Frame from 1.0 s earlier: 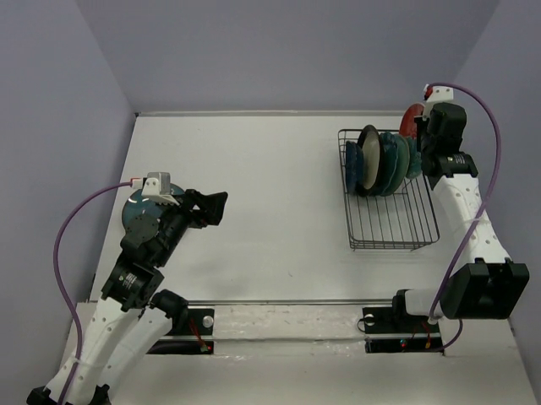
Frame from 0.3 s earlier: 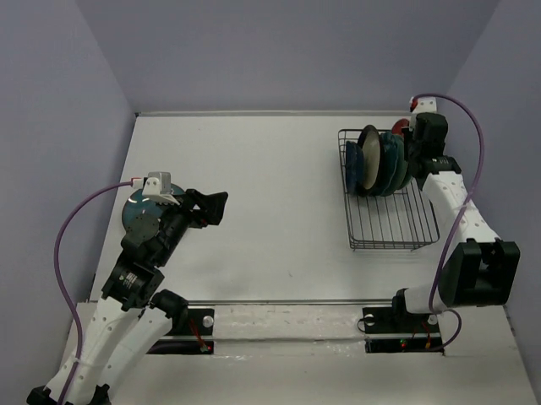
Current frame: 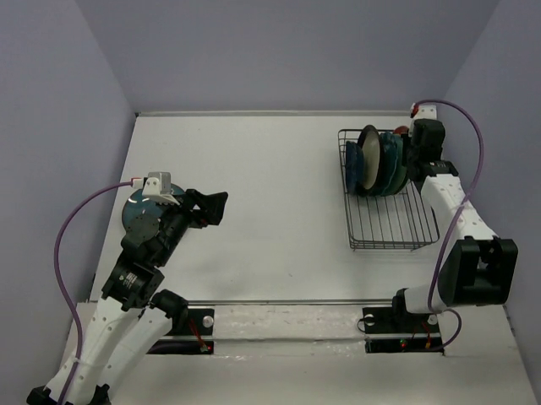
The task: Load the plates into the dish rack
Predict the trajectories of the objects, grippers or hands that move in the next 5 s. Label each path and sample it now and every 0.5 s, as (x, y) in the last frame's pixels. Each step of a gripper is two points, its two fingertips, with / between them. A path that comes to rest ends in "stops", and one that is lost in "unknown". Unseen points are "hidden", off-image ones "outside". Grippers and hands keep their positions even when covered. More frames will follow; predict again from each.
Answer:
dark teal round plate: (156, 211) (156, 211) (156, 211) (156, 211) (155, 211) (155, 211) (174, 214) (273, 142) (420, 77) (450, 107) (442, 132)
robot's left gripper: (200, 192)/(226, 192) (198, 192)/(224, 191) (180, 193)/(208, 187) (160, 195)/(188, 185) (161, 190)/(189, 182) (163, 190)/(190, 184) (165, 191)/(192, 185) (162, 193)/(189, 187) (163, 195)/(189, 193) (167, 198)/(193, 199) (166, 199)/(192, 200)
robot's right gripper: (414, 152)/(415, 152) (411, 130)/(432, 135) (320, 138)/(337, 139) (224, 202)/(234, 203) (193, 211)/(201, 215) (173, 210)/(179, 214) (187, 215)/(187, 215) (250, 169)/(251, 170) (453, 81)/(454, 81) (475, 118)/(476, 119) (463, 135)/(464, 135)

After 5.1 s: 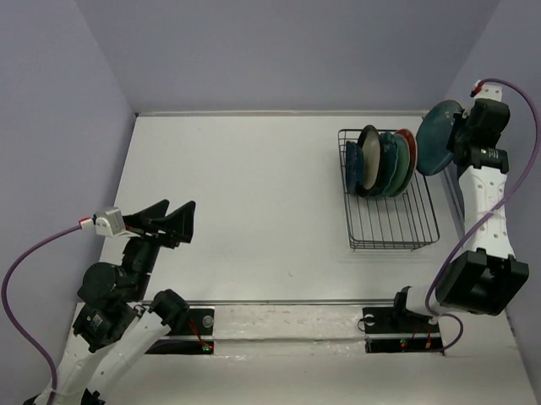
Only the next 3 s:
dark teal round plate: (440, 138) (423, 151) (414, 158) (410, 161) stops
robot's left gripper: (166, 199)/(191, 200) (166, 200)/(191, 201) (166, 200)/(191, 201) (167, 200)/(192, 201) (173, 199)/(199, 198) (183, 194)/(211, 193) (184, 183)/(211, 181)
robot's right gripper: (459, 137)/(460, 137) (443, 147)/(444, 147) (428, 149)/(429, 149) (422, 148)/(434, 148) (436, 111)/(468, 121) (408, 145)/(434, 150) (406, 192)/(434, 187)

